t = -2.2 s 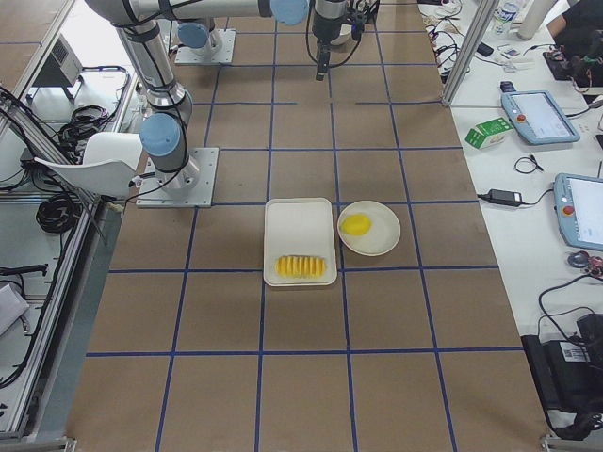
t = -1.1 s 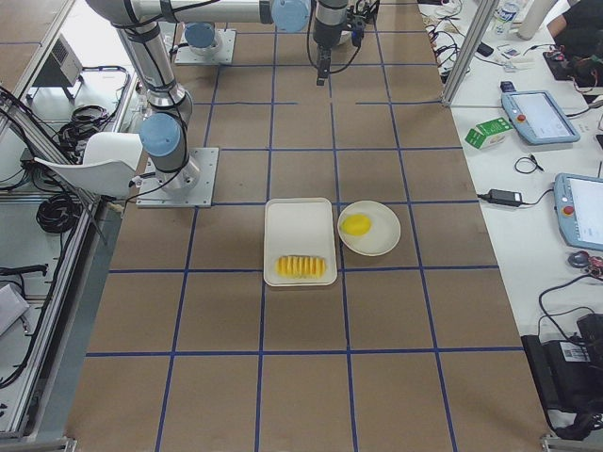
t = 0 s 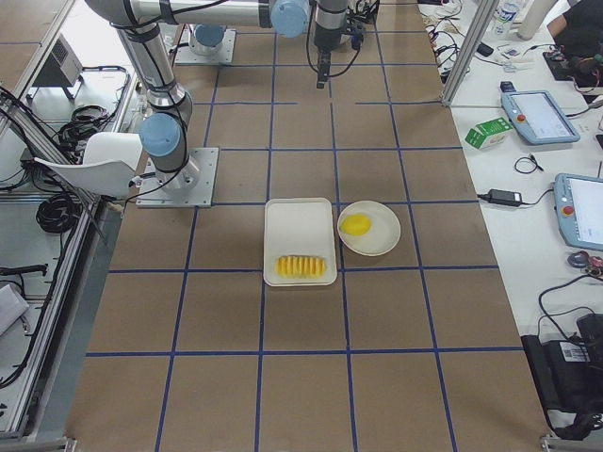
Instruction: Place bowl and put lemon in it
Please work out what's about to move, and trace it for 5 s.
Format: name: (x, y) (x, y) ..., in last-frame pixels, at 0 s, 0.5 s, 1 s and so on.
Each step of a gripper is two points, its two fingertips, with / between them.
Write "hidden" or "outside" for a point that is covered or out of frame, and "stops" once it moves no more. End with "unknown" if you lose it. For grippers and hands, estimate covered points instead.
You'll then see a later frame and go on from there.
small white bowl: hidden hidden hidden hidden (336, 27) (338, 28) (340, 34) (341, 40) (343, 48) (338, 64) (334, 79)
robot's left gripper: (339, 8)/(339, 18) (337, 16)/(337, 25) (337, 17)/(336, 26) (337, 21)/(336, 27) (336, 25)/(336, 25) (338, 21)/(338, 21) (338, 19)/(338, 19) (341, 23)/(341, 23) (341, 39)/(341, 39) (336, 57)/(336, 57) (331, 71)/(331, 71)
robot's right gripper: (320, 68)/(320, 88) (323, 75)/(322, 95) (328, 89)/(325, 110) (332, 95)/(328, 117) (337, 130)/(336, 154) (355, 165)/(356, 190) (362, 191)/(364, 215) (362, 205)/(364, 228) (361, 210)/(363, 233) (360, 212)/(362, 233) (357, 220)/(359, 235)

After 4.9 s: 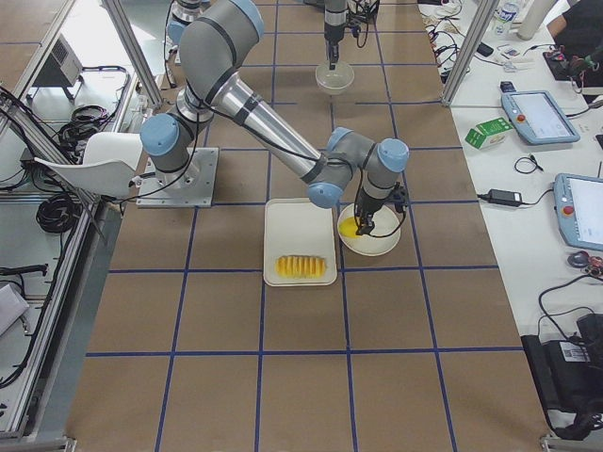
yellow lemon: (353, 227) (352, 195) (350, 163) (349, 131) (345, 90) (342, 80) (339, 77) (338, 82) (336, 87) (335, 92) (335, 92)
small white bowl: (334, 78) (334, 83) (333, 87) stops
robot's left gripper: (332, 69)/(332, 69) (331, 79)/(331, 79) (334, 74)/(335, 78) (337, 34)/(338, 46) (331, 1)/(330, 13) outside/(326, 7) outside/(327, 5) outside/(329, 4) outside/(329, 1) stops
robot's right gripper: (358, 220)/(359, 235) (356, 210)/(358, 224) (357, 173)/(357, 186) (355, 124)/(353, 136) (351, 84)/(347, 96) (347, 71)/(344, 82) (343, 71)/(342, 82) (341, 78)/(341, 88) (340, 85)/(339, 95) (340, 85)/(339, 97) (346, 75)/(344, 91)

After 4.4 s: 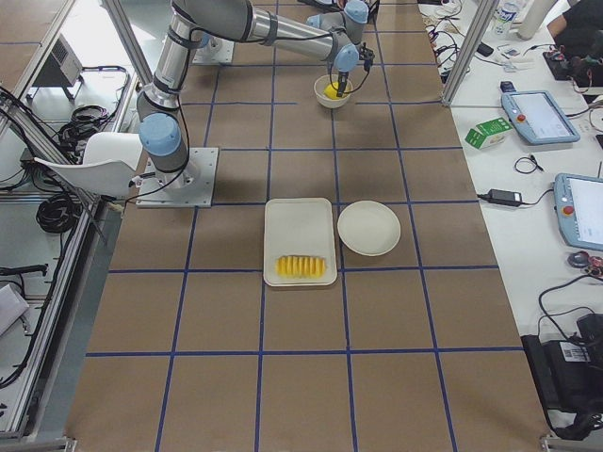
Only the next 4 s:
robot's right gripper: (340, 86)/(339, 97) (343, 78)/(342, 93) (349, 76)/(347, 92) (334, 76)/(332, 95) (316, 69)/(313, 88) (315, 65)/(311, 84) stops

